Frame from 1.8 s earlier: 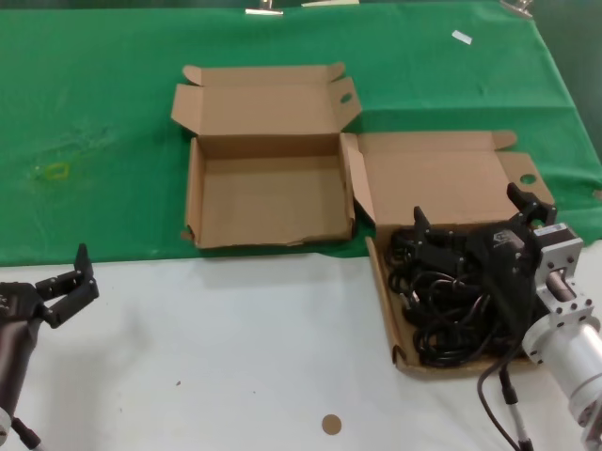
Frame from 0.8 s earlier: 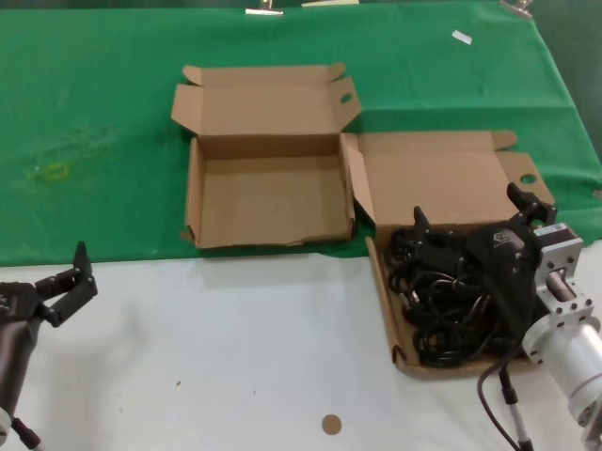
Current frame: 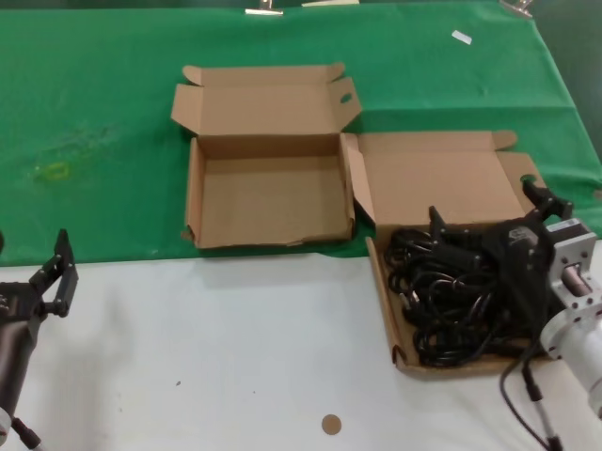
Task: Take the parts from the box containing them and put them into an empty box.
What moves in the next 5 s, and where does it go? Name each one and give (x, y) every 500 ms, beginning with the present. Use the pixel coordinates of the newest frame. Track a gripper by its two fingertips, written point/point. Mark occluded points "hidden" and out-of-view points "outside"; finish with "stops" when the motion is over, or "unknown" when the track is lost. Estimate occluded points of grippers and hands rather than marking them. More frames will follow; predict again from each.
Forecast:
bundled black power cord: (472, 294) (472, 294) (472, 294) (472, 294) (471, 293) (468, 290) (466, 286) (462, 264) (434, 215) (368, 174) (309, 156)
robot's left gripper: (1, 241)/(68, 237) (22, 235)/(50, 233) (31, 234)/(41, 233) stops
robot's right gripper: (436, 213)/(526, 187) (459, 226)/(541, 179) (466, 268)/(521, 190) (493, 315)/(515, 224) (508, 323)/(511, 240) (504, 309)/(503, 247) (495, 293)/(494, 267) (497, 276)/(496, 260) (471, 222)/(471, 207) (394, 174)/(394, 158) (321, 160)/(321, 145)

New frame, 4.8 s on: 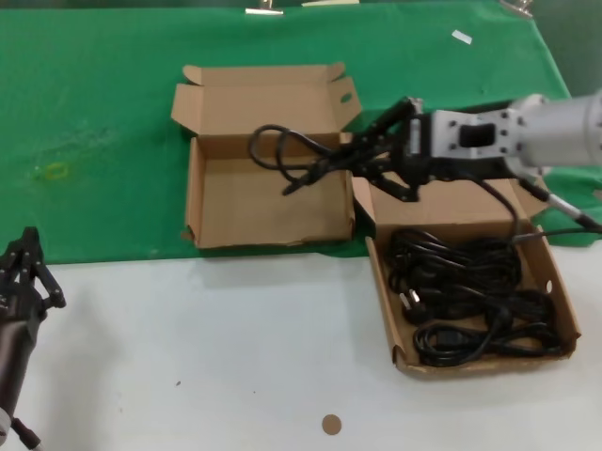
bundled black power cord: (319, 158) (295, 153) (271, 148) (270, 184) stops
robot's left gripper: (33, 233)/(40, 233) (33, 233)/(40, 233) (33, 233)/(40, 233) (33, 233)/(40, 233) (30, 234)/(43, 233) (15, 237)/(56, 234) outside/(72, 238) outside/(83, 244) stops
robot's right gripper: (348, 165)/(348, 149) (296, 164)/(296, 149) (296, 152)/(296, 137) (296, 151)/(298, 121) (286, 171)/(296, 112) (278, 187)/(310, 113) (293, 194)/(348, 124) (332, 197)/(405, 145) (393, 207)/(478, 175) (422, 213)/(511, 190) (422, 213)/(511, 190)

